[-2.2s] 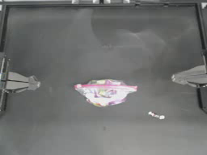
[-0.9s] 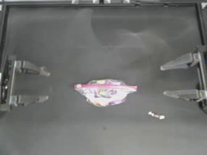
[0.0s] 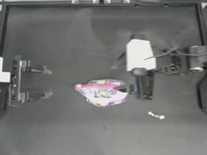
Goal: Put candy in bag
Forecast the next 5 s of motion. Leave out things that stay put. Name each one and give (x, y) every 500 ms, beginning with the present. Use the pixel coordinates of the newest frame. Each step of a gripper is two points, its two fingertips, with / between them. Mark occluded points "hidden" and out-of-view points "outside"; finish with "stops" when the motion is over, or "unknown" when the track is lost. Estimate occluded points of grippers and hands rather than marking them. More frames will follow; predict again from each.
left gripper: (52, 72)/(52, 94) (51, 74)/(51, 94) (50, 75)/(50, 95) (49, 75)/(49, 95) (48, 75)/(48, 95) stops
right gripper: (112, 67)/(114, 89) (99, 68)/(101, 89) (87, 69)/(87, 88) (80, 71)/(80, 89) (79, 73)/(79, 90) (79, 75)/(79, 90) (79, 77)/(78, 89) (79, 80)/(78, 89) (79, 82)/(79, 88) (79, 84)/(79, 87) (79, 85)/(79, 87)

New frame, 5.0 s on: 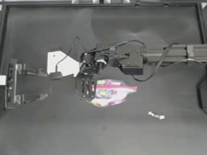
left gripper: (47, 75)/(47, 95) (47, 75)/(47, 95) (48, 75)/(48, 94) (58, 76)/(58, 94) (67, 76)/(67, 95) (76, 77)/(77, 95) (79, 80)/(79, 94) (79, 83)/(79, 92) (79, 86)/(79, 90) (79, 88)/(79, 90) (79, 88)/(79, 90)

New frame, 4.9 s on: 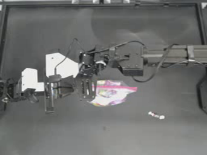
right gripper: (79, 86)/(79, 89) (79, 87)/(79, 89) (81, 87)/(81, 90) (84, 88)/(84, 90) (86, 88)/(86, 90) (89, 88)/(89, 90) (93, 88)/(93, 90) (99, 87)/(99, 90) (106, 87)/(106, 90) (112, 87)/(112, 90) (119, 87)/(119, 90)

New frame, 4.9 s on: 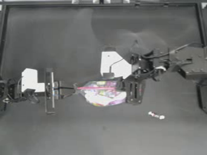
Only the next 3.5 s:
right gripper: (118, 87)/(118, 90) (124, 87)/(124, 90) (130, 87)/(130, 90) (133, 88)/(133, 90) (136, 88)/(136, 90) (137, 88)/(137, 91) (136, 89)/(136, 91) (136, 90)/(136, 92)

